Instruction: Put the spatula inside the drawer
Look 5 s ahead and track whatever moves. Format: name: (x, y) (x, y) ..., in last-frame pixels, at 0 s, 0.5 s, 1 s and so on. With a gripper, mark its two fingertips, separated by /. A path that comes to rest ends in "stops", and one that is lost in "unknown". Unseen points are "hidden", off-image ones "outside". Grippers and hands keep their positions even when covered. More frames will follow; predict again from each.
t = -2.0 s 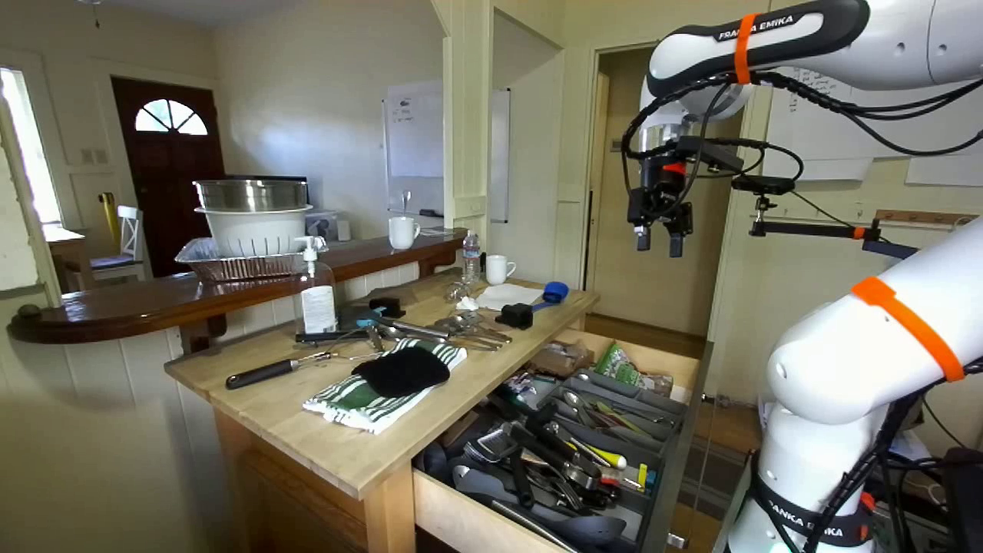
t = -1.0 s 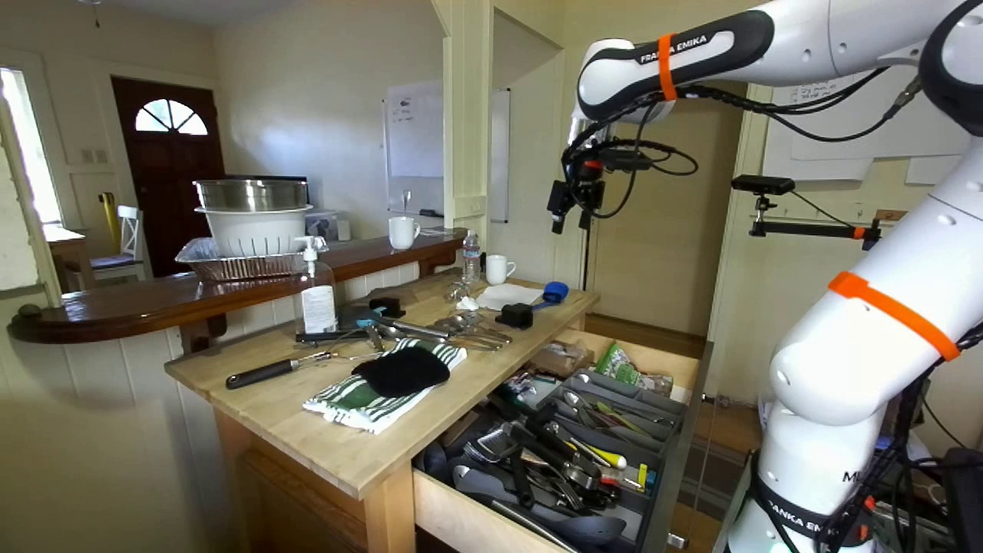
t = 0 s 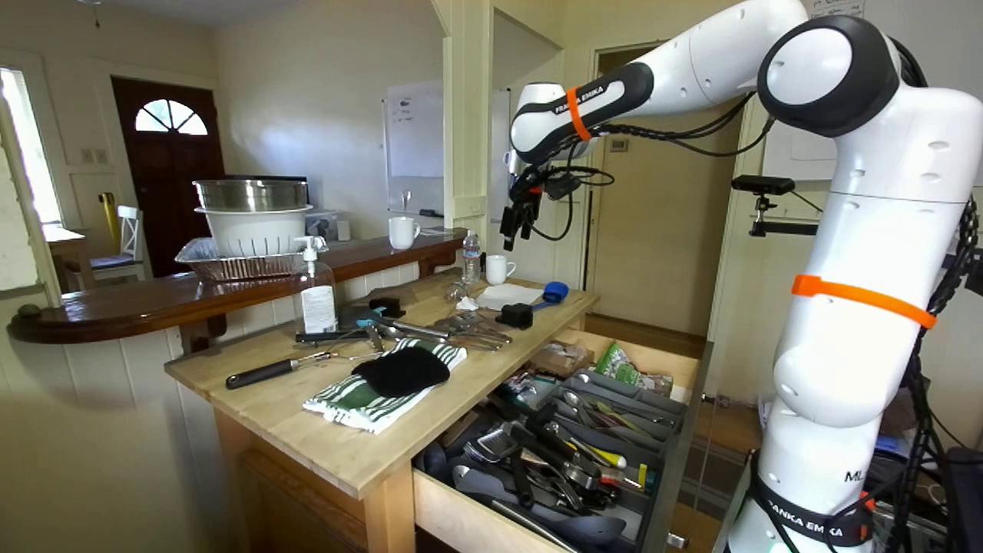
gripper: (524, 240)/(510, 251) (524, 238)/(509, 249) (493, 247)/(482, 260) (461, 257)/(453, 272) (460, 255)/(451, 271) (442, 277)/(432, 293) (433, 301)/(422, 319) (421, 305)/(409, 322) (414, 317)/(408, 326) stops

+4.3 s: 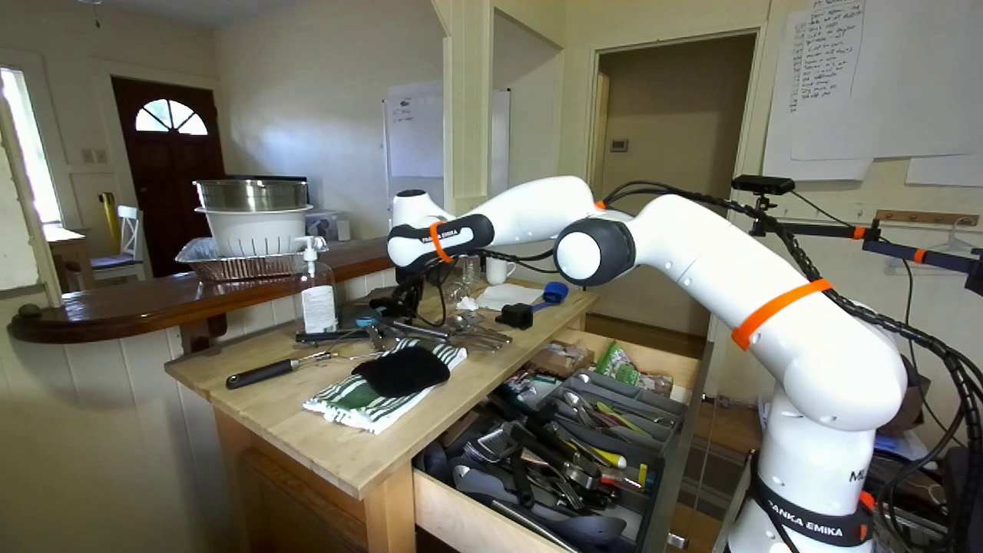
black spatula with metal handle: (393, 324) (393, 324) (393, 324) (393, 324) (389, 324) (385, 323) (393, 324) (404, 323) (429, 337) (483, 364) (549, 383)
gripper: (413, 318)/(408, 325) (414, 319)/(407, 329) (410, 321)/(404, 330) (410, 325)/(406, 332) (406, 325)/(403, 329) (400, 320)/(396, 324) (412, 329)/(407, 333) (423, 326)/(417, 329) (446, 343)/(439, 347) (498, 374)/(489, 379) (574, 387)/(563, 392)

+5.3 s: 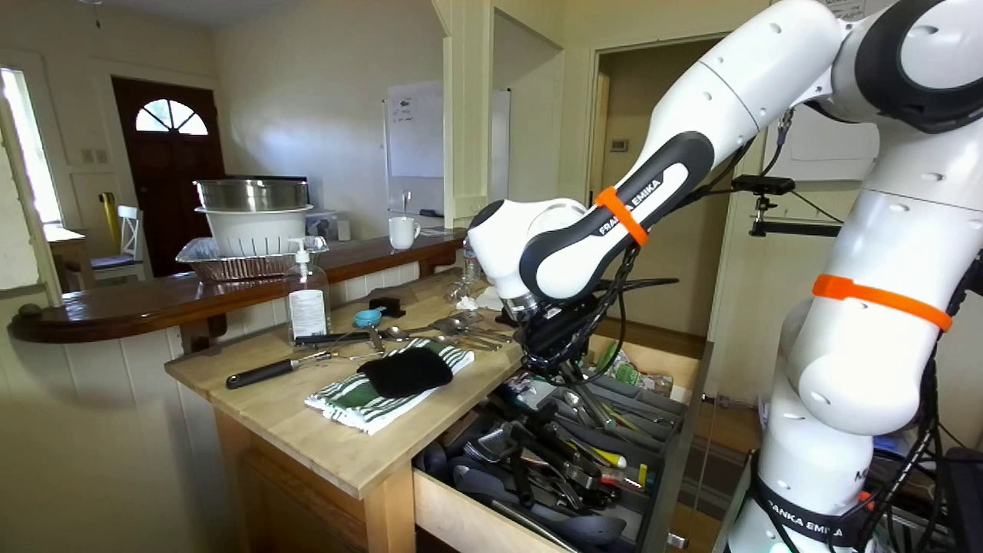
black spatula with metal handle: (570, 376) (570, 381) (571, 409) (565, 411) (550, 412) (533, 413) (518, 414) (507, 417) (499, 419) stops
gripper: (580, 376)/(570, 383) (576, 376)/(566, 383) (593, 410)/(583, 419) (586, 401)/(579, 411) (564, 406)/(558, 416) (543, 399)/(540, 409) (518, 402)/(518, 412) (518, 407)/(520, 415) (507, 416)/(509, 423) (506, 417)/(508, 422) (497, 412)/(497, 417)

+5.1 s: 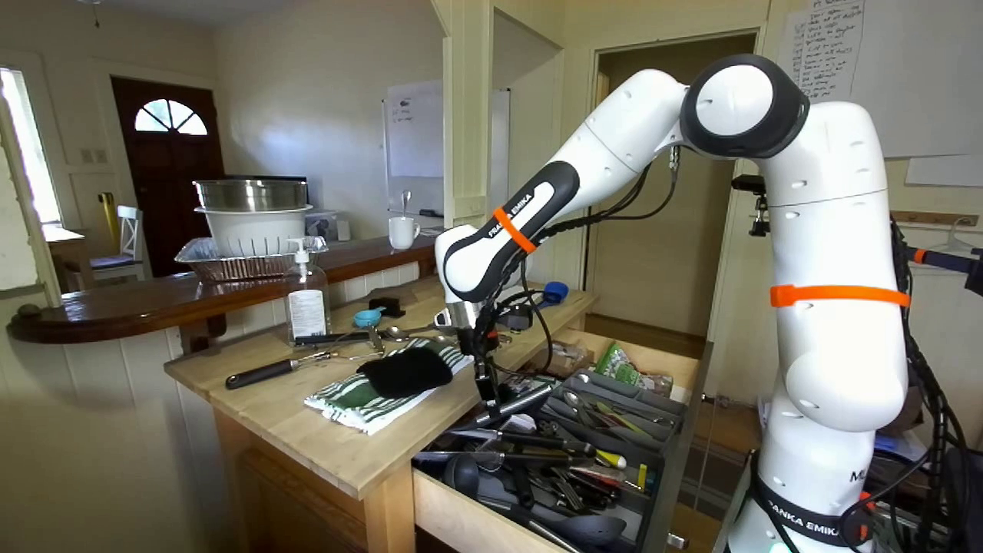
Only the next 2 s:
black spatula with metal handle: (496, 413) (494, 419) (493, 439) (501, 459) (508, 478)
gripper: (497, 412)/(497, 417) (500, 418)/(500, 422) (508, 436)/(507, 441) (506, 451)/(503, 455) (502, 453)/(498, 461)

